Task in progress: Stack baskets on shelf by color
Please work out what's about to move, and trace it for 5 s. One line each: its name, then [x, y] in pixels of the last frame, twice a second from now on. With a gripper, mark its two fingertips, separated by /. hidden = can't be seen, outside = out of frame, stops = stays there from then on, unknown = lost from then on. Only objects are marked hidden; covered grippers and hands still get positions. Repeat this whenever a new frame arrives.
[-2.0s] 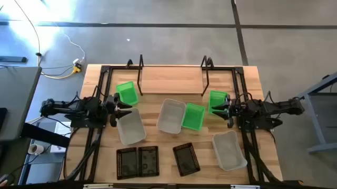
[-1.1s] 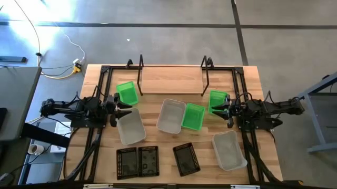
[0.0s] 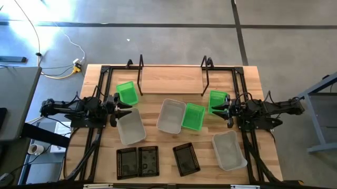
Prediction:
robot's right gripper: [212, 112]/[212, 109] [212, 112]/[212, 109] [212, 112]/[212, 109] [212, 112]/[212, 109] [212, 110]/[212, 107] [216, 101]/[215, 99] [221, 92]/[220, 91] [217, 97]/[218, 95] [217, 107]/[219, 105] [214, 113]/[216, 110] [213, 116]/[215, 113]

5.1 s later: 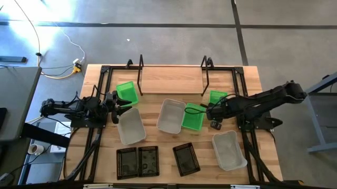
green plastic basket: [218, 103] [217, 103] [219, 107] [208, 104] [197, 101] [190, 90] [191, 75] [192, 75] [192, 78] stops
robot's right gripper: [213, 116]/[215, 113] [214, 115]/[215, 112] [215, 116]/[215, 116] [210, 115]/[210, 115] [199, 119]/[199, 119] [189, 105]/[189, 105] [191, 85]/[191, 85] [191, 90]/[191, 90] stops

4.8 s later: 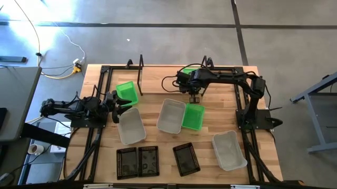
robot's left gripper: [132, 102]/[132, 106] [132, 102]/[132, 106] [132, 102]/[132, 105] [131, 101]/[131, 105] [128, 103]/[127, 107] [129, 114]/[129, 119] [130, 131]/[131, 135] [131, 138]/[132, 143] [130, 141]/[131, 146] [132, 138]/[133, 143] [133, 140]/[133, 141]
robot's right gripper: [192, 91]/[192, 91] [192, 91]/[192, 89] [193, 91]/[193, 88] [185, 92]/[187, 89] [183, 99]/[185, 96] [183, 102]/[185, 100] stops

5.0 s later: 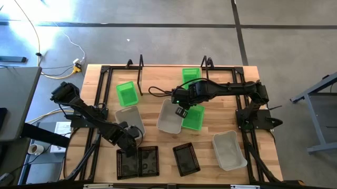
translucent grey basket: [131, 124] [132, 123] [138, 116] [145, 98] [152, 81] [154, 74] [153, 76] [151, 75] stops
robot's left gripper: [133, 140]/[133, 141] [135, 144]/[135, 144] [138, 137]/[138, 137] [144, 117]/[144, 117] [150, 96]/[150, 96] [150, 90]/[150, 90] [150, 91]/[150, 91] [149, 89]/[149, 89] [148, 88]/[148, 88] [148, 85]/[148, 89] [145, 86]/[145, 89]
robot's right gripper: [182, 103]/[184, 100] [182, 103]/[184, 100] [183, 99]/[184, 96] [188, 87]/[190, 84] [188, 87]/[191, 84] [188, 86]/[191, 84] [188, 86]/[191, 84] [188, 87]/[191, 84] stops

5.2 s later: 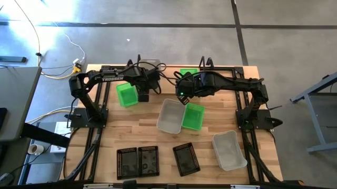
robot's left gripper: [146, 87]/[146, 90] [146, 87]/[146, 90] [143, 88]/[144, 92] [144, 100]/[144, 104] [142, 116]/[142, 120] [133, 136]/[133, 140] [124, 147]/[124, 151] [123, 148]/[123, 152] [124, 147]/[124, 151] stops
robot's right gripper: [189, 89]/[192, 86] [189, 89]/[192, 87] [187, 103]/[190, 101] [185, 131]/[187, 128] [181, 150]/[182, 146] [176, 157]/[176, 153] [156, 165]/[155, 161] [154, 177]/[153, 173] [159, 179]/[157, 173] [160, 168]/[156, 165] [158, 178]/[155, 173]

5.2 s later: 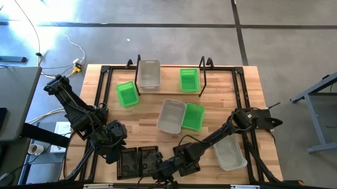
black perforated basket: [148, 161] [148, 161] [149, 161] [149, 159] [148, 156] [150, 151] [151, 142] [157, 128] [162, 107] [166, 91] [168, 86]
robot's left gripper: [126, 145]/[126, 148] [127, 144]/[127, 148] [127, 144]/[127, 147] [127, 144]/[127, 147] [127, 144]/[127, 147] [127, 144]/[127, 147] [127, 143]/[127, 147] [131, 138]/[131, 142] [139, 118]/[139, 122] [139, 101]/[140, 105] [139, 95]/[141, 99]
robot's right gripper: [155, 182]/[152, 176] [155, 181]/[153, 176] [156, 179]/[154, 174] [158, 173]/[157, 169] [157, 172]/[157, 172] [156, 168]/[156, 168] [156, 160]/[156, 160] [162, 143]/[162, 143] [169, 119]/[169, 119] [175, 102]/[175, 102] [177, 97]/[177, 97]

